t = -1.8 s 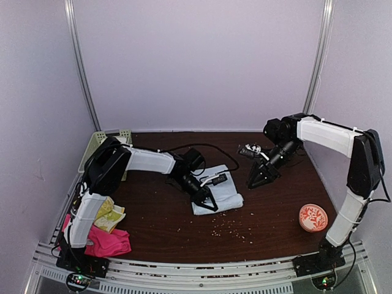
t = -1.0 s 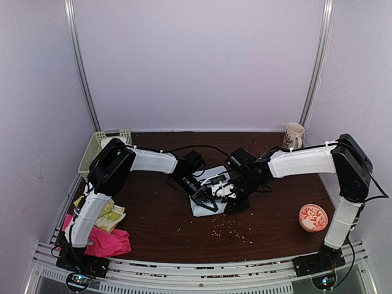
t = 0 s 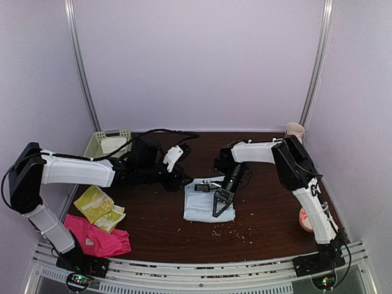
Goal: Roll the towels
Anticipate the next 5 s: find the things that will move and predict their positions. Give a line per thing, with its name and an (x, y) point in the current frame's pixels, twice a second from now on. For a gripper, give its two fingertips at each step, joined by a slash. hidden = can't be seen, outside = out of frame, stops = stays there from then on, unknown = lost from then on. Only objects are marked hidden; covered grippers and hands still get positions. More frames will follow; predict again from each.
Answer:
light blue towel: (209, 200) (209, 201) (210, 200) (212, 197) (217, 195) (214, 196) (213, 196) (210, 197) stops
robot's left gripper: (185, 171)/(193, 181) (209, 205)/(210, 218) (208, 211)/(207, 222) (210, 215)/(210, 218) (217, 207)/(217, 208) (213, 208)/(214, 208) (214, 208)/(214, 209) (201, 199)/(206, 203) (178, 175)/(184, 182) (207, 194)/(209, 207) (205, 201)/(206, 212)
robot's right gripper: (216, 216)/(216, 216) (216, 216)/(216, 216) (216, 216)/(216, 216) (221, 200)/(222, 198) (255, 146)/(256, 141) (244, 210)/(242, 199) (226, 210)/(224, 199) (221, 211)/(220, 207) stops

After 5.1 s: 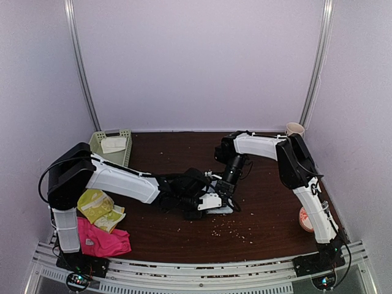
light blue towel: (208, 198) (211, 201) (216, 202) (217, 202) (217, 202) (216, 202) (214, 201) (212, 200) (212, 199) (212, 200) (220, 204)
robot's left gripper: (205, 202)/(206, 212) (207, 207)/(207, 212) (215, 210)/(215, 213) (215, 209)/(216, 210) (215, 210)/(216, 211) (214, 209)/(216, 210) (196, 185)/(201, 190) (192, 170)/(198, 181) (209, 198)/(210, 211) (213, 202)/(213, 208) (220, 208)/(220, 213)
robot's right gripper: (219, 209)/(219, 208) (224, 199)/(225, 194) (256, 161)/(257, 156) (264, 199)/(263, 190) (233, 206)/(231, 192) (224, 211)/(223, 204) (221, 210)/(221, 206) (219, 204)/(219, 203) (218, 203)/(219, 203) (219, 203)/(220, 202) (245, 167)/(246, 160)

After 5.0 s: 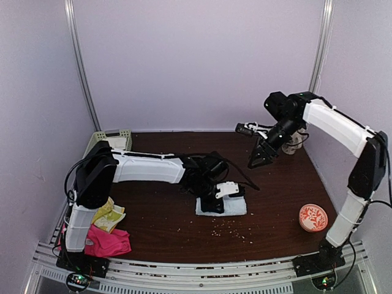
light blue towel: (221, 205) (222, 205) (222, 206) (219, 206) (215, 206) (213, 205) (216, 208) (217, 211) (217, 211) (217, 211) (214, 206)
robot's left gripper: (221, 208)/(222, 212) (223, 206)/(224, 207) (222, 209)/(223, 210) (221, 208)/(223, 210) (195, 191)/(199, 196) (177, 175)/(183, 184) (205, 199)/(206, 212) (223, 199)/(222, 216) (223, 205)/(222, 220) (224, 208)/(223, 215) (222, 205)/(222, 212)
robot's right gripper: (249, 168)/(250, 160) (262, 196)/(262, 182) (237, 209)/(236, 193) (233, 213)/(232, 205) (226, 213)/(225, 208) (225, 211)/(224, 208) (227, 215)/(227, 214) (228, 217)/(229, 216) (228, 217)/(229, 216) (230, 216)/(231, 215) (248, 180)/(250, 175)

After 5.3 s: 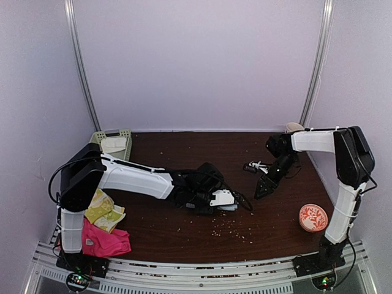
light blue towel: (212, 203) (210, 203) (195, 186) (158, 150) (117, 132) (111, 132) (111, 137) (111, 141) (110, 146) (110, 151) (110, 151)
robot's left gripper: (217, 198)/(216, 206) (215, 198)/(215, 205) (198, 175)/(199, 182) (157, 138)/(160, 144) (119, 122)/(122, 127) (109, 123)/(112, 128) (112, 131)/(114, 136) (114, 135)/(114, 140) (116, 138)/(115, 143) (118, 135)/(115, 154) (119, 137)/(116, 156)
robot's right gripper: (255, 198)/(259, 193) (253, 195)/(255, 191) (252, 195)/(255, 190) (252, 195)/(255, 190) (251, 196)/(254, 192) (251, 197)/(254, 193) (251, 200)/(254, 197) stops

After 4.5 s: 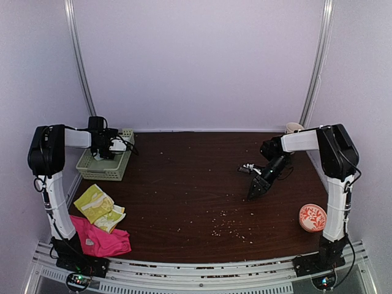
robot's left gripper: (118, 135)/(115, 154) (119, 137)/(116, 156) (118, 136)/(115, 156) (113, 131)/(111, 151) (90, 85)/(110, 92) (100, 131)/(110, 120) (98, 152)/(104, 137) (102, 158)/(106, 143) (103, 154)/(108, 143) (100, 156)/(107, 142) (97, 154)/(105, 139)
robot's right gripper: (248, 199)/(251, 197) (248, 199)/(251, 196) (249, 199)/(251, 196) (249, 199)/(251, 197) (250, 199)/(252, 197) (249, 199)/(252, 193) (249, 180)/(254, 172) (249, 173)/(255, 163) (249, 176)/(255, 167) stops

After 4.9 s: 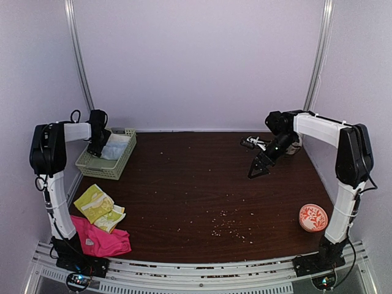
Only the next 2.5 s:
robot's left gripper: (98, 153)/(105, 138) (90, 142)/(100, 128) (89, 116)/(105, 108) (87, 117)/(102, 114) (100, 122)/(114, 118) (104, 81)/(117, 86)
robot's right gripper: (249, 177)/(255, 168) (250, 169)/(257, 160) (255, 143)/(267, 133) (271, 117)/(288, 110) (274, 109)/(293, 104) (291, 77)/(313, 79)

